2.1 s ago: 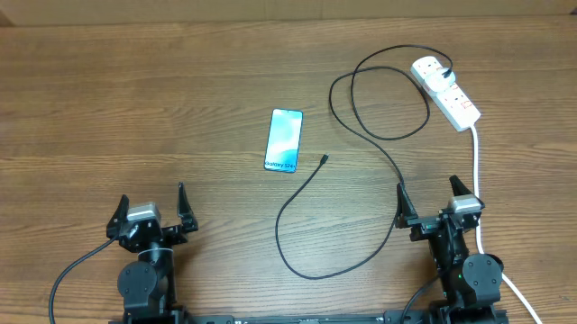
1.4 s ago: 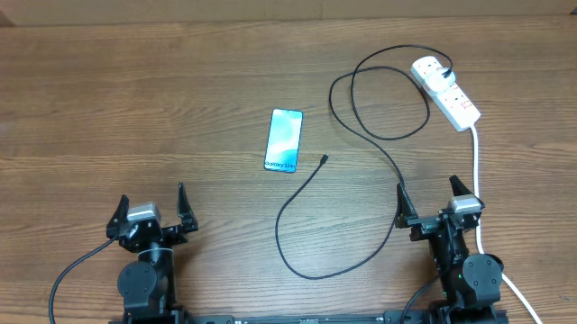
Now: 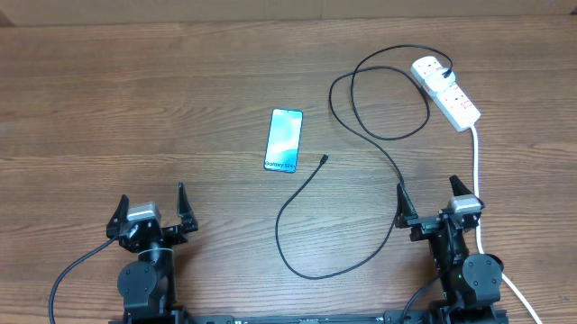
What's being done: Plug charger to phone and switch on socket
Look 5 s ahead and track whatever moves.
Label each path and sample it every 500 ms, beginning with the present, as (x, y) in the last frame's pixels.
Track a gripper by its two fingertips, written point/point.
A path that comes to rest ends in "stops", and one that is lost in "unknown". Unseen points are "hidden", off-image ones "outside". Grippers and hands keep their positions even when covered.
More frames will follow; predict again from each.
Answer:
robot's left gripper: (128, 197)/(177, 187) (171, 175)/(215, 192) (133, 178)/(188, 207) (150, 122)/(201, 125) (191, 111)/(239, 111) (213, 116)/(268, 119) (234, 123)/(285, 123) (253, 145)/(300, 141) (264, 143)/(310, 145) (275, 108)/(319, 110) (266, 112)/(309, 110)

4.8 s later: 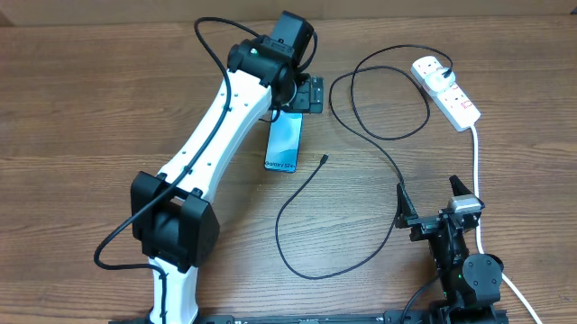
robot's left gripper: (268, 103)/(312, 102) (267, 122)/(308, 120) (269, 117)/(310, 115) (266, 129)/(305, 128) (267, 137)/(305, 139) (265, 136)/(304, 139) (265, 137)/(303, 140) (265, 140)/(303, 144) (267, 141)/(300, 146) stops

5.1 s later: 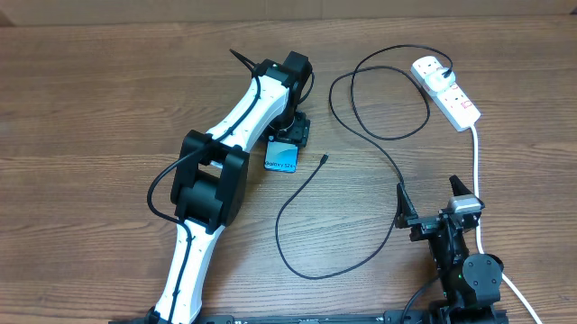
blue-screen Galaxy smartphone: (283, 140) (283, 140) (283, 141) (283, 145) (288, 141) (300, 125) (312, 109) (304, 100) stops
robot's left gripper: (269, 141)/(298, 145) (269, 140)/(299, 145) (270, 138)/(298, 142) (269, 143)/(296, 146) (273, 150)/(301, 149) (289, 146)/(312, 133) (308, 118)/(315, 91) (300, 112)/(304, 81) stops
robot's right gripper: (402, 185)/(451, 177) (402, 185)/(451, 177) (402, 185)/(451, 177) (402, 185)/(451, 177) (402, 185)/(451, 177) (402, 185)/(451, 177) (402, 185)/(451, 177) (402, 185)/(451, 177) (366, 249)/(399, 197) (379, 212)/(416, 170) (345, 162)/(370, 153)

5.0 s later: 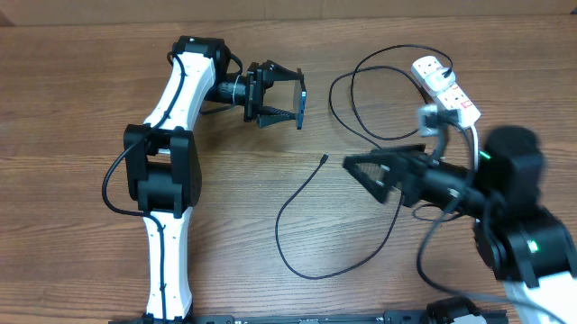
blue-screen Galaxy smartphone: (301, 99) (313, 103) hidden hidden hidden hidden hidden hidden (316, 101) stops
robot's left gripper: (299, 112)/(302, 80) (307, 117)/(311, 85) (307, 117)/(312, 85) (307, 117)/(312, 85) (306, 118)/(312, 86) (306, 118)/(312, 87) (306, 118)/(312, 86) (306, 118)/(312, 86) (306, 119)/(312, 84) (307, 117)/(312, 80) (308, 108)/(311, 86)
robot's right gripper: (345, 162)/(370, 153) (290, 127)/(340, 130) (296, 112)/(334, 119) (302, 113)/(325, 115) (302, 110)/(320, 111) (309, 107)/(320, 107) (310, 107)/(319, 107) (314, 107)/(315, 107) (319, 108)/(319, 108) (322, 106)/(322, 106) (318, 114)/(318, 114)

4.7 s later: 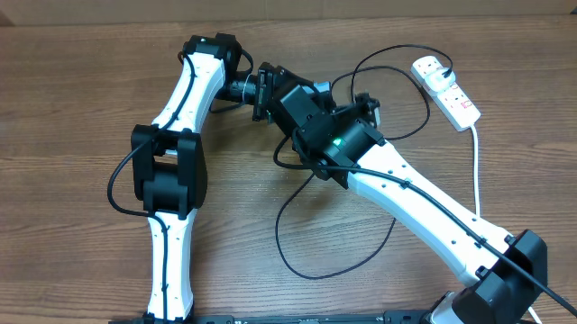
blue-screen Galaxy smartphone: (314, 103) (312, 103) (310, 102) (307, 101) (306, 100) (306, 97) (302, 94) (273, 80) (224, 62) (223, 78) (223, 78)
robot's left gripper: (308, 109)/(311, 86) (308, 106)/(311, 87) (309, 101)/(311, 90) (310, 99)/(311, 88) (310, 97)/(311, 89) (310, 93)/(310, 93) (309, 84)/(310, 84) (286, 87)/(287, 87) (225, 68)/(225, 68) (225, 82)/(225, 82) (225, 82)/(225, 82)
robot's right gripper: (321, 111)/(322, 111) (313, 110)/(313, 111) (308, 104)/(308, 104) (310, 102)/(310, 102) (310, 103)/(310, 103) (312, 85)/(313, 112) (315, 66)/(347, 105) (330, 78)/(371, 98) (325, 123)/(348, 134) (322, 144)/(333, 150) (323, 154)/(331, 158)

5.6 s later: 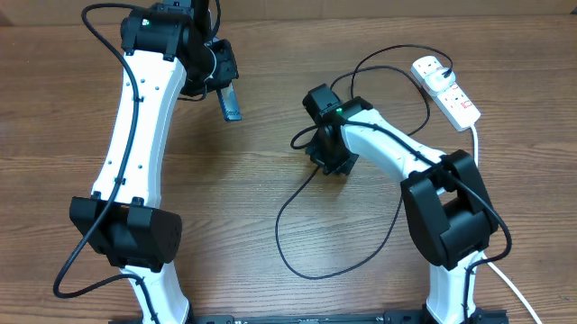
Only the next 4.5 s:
blue-screen Galaxy smartphone: (223, 78) (223, 78) (223, 78) (225, 76) (232, 73) (235, 62) (235, 47) (238, 41) (258, 44) (270, 47)
robot's left gripper: (225, 81)/(225, 81) (225, 81)/(225, 81) (225, 81)/(225, 81) (225, 81)/(225, 81) (235, 77)/(235, 77) (246, 61)/(247, 61) (232, 44)/(233, 44) (250, 36)/(250, 36) (271, 37)/(271, 37) (283, 43)/(283, 43)
robot's right gripper: (323, 163)/(331, 167) (320, 166)/(329, 170) (321, 165)/(327, 168) (322, 165)/(324, 166) (319, 165)/(319, 165) (308, 154)/(308, 154) (284, 154)/(284, 154) (273, 151)/(273, 151) (287, 141)/(287, 141) (289, 144)/(289, 144)

